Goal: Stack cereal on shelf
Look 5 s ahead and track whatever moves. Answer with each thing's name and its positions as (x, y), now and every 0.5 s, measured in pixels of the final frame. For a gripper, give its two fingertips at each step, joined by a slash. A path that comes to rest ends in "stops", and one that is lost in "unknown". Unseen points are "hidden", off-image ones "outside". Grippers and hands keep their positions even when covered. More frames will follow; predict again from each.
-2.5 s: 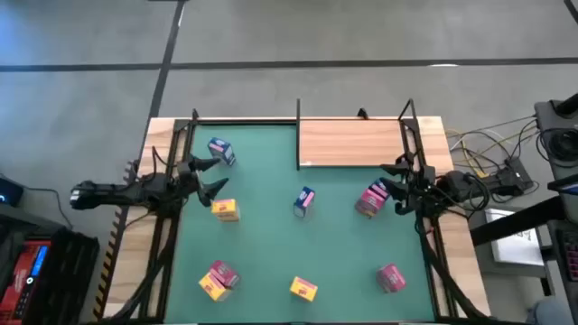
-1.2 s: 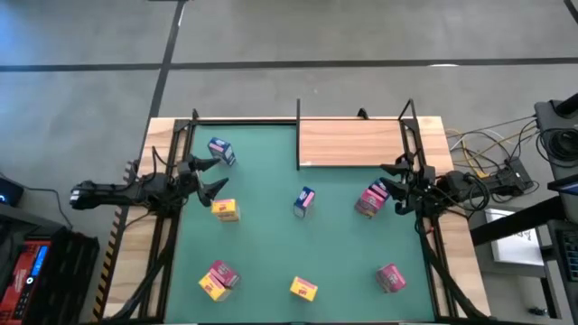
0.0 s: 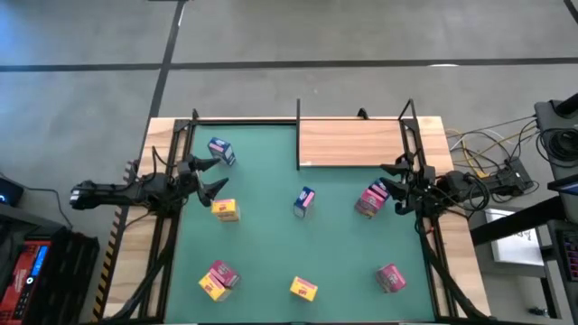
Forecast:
robot's right gripper: (372, 181)/(373, 170) (373, 181)/(374, 169) (378, 176)/(379, 164) (360, 179)/(362, 167) (358, 172)/(364, 163) (358, 177)/(365, 169) (343, 192)/(345, 179) (327, 200)/(325, 188) (318, 199)/(315, 188) (314, 203)/(309, 193) (309, 208)/(301, 192)

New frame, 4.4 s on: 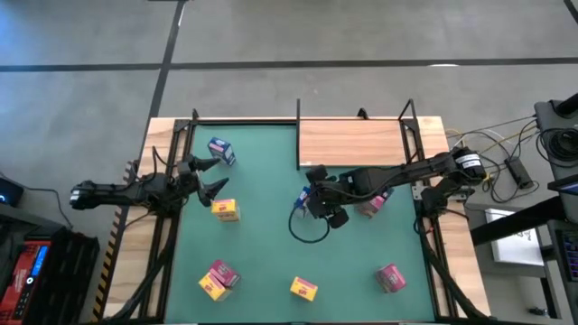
blue cereal box: (304, 201) (304, 201) (304, 201) (304, 201) (306, 200) (312, 190) (323, 170) (335, 150) (334, 141) (326, 139) (322, 135)
robot's right gripper: (315, 203)/(310, 193) (310, 207)/(302, 192) (310, 206)/(300, 191) (310, 203)/(299, 189) (308, 202)/(302, 191) (319, 198)/(315, 189) (334, 167)/(334, 157) (343, 148)/(344, 138) (336, 144)/(336, 135) (327, 143)/(327, 134) (321, 140)/(322, 130)

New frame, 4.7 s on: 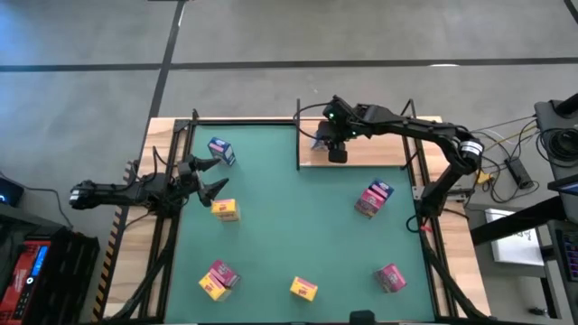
blue cereal box: (322, 138) (321, 133) (320, 128) (319, 125) stops
robot's right gripper: (326, 144)/(326, 134) (321, 140)/(322, 130) (319, 133)/(320, 123) (319, 130)/(320, 120) (317, 131)/(319, 117) (316, 128)/(317, 114) (316, 128)/(317, 115) (317, 123)/(318, 110) (316, 124)/(318, 109) (319, 123)/(322, 105) (335, 131)/(339, 114)

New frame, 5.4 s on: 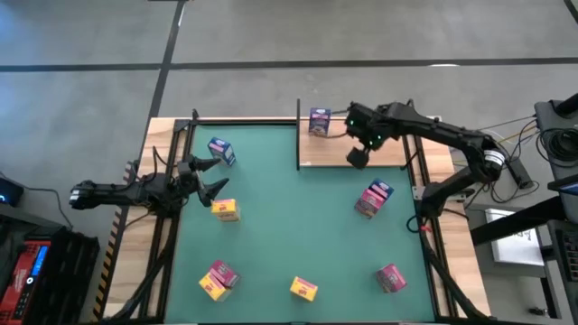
pink cereal box: (369, 203) (369, 203) (369, 203) (369, 203) (367, 203) (364, 204) (358, 200) (339, 181) (339, 159) (341, 149) (344, 145)
robot's right gripper: (357, 157)/(367, 144) (358, 188)/(370, 174) (363, 202)/(374, 187) (363, 208)/(373, 194) (365, 211)/(373, 199) (362, 209)/(366, 201) (354, 206)/(357, 199) (338, 182)/(340, 173) (341, 156)/(341, 148) stops

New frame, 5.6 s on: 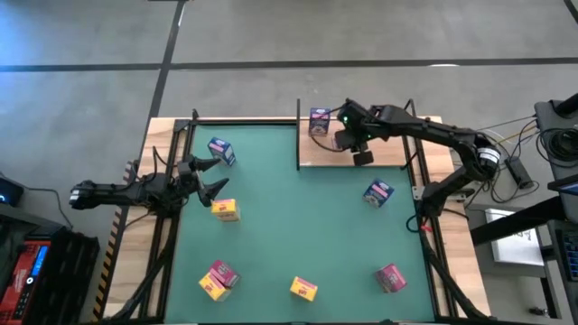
pink cereal box: (349, 141) (349, 132) (349, 127) (348, 124) stops
robot's right gripper: (348, 143)/(346, 136) (352, 135)/(351, 128) (350, 132)/(349, 122) (349, 130)/(348, 116) (348, 124)/(347, 111) (352, 119)/(352, 105) (360, 130)/(364, 117) (362, 159)/(369, 147) (361, 180)/(369, 168) (367, 191)/(376, 181) (376, 194)/(385, 184)

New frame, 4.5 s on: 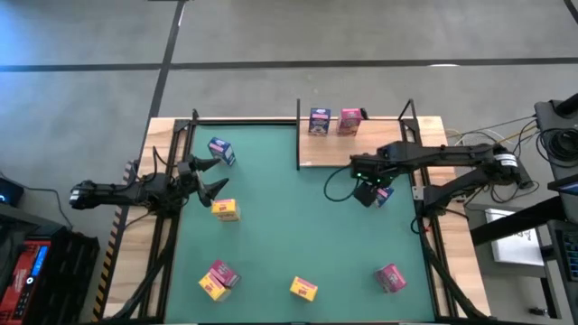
blue cereal box: (378, 193) (378, 193) hidden hidden hidden hidden (350, 179) (335, 162) (325, 147) (321, 141) (319, 137)
robot's right gripper: (367, 191)/(376, 181) (376, 194)/(385, 184) (372, 194)/(381, 184) (375, 192)/(383, 181) (375, 195)/(382, 183) (371, 195)/(377, 186) (355, 186)/(358, 179) (337, 167)/(338, 159) (327, 149)/(327, 141) (322, 142)/(321, 134) (321, 140)/(320, 131)

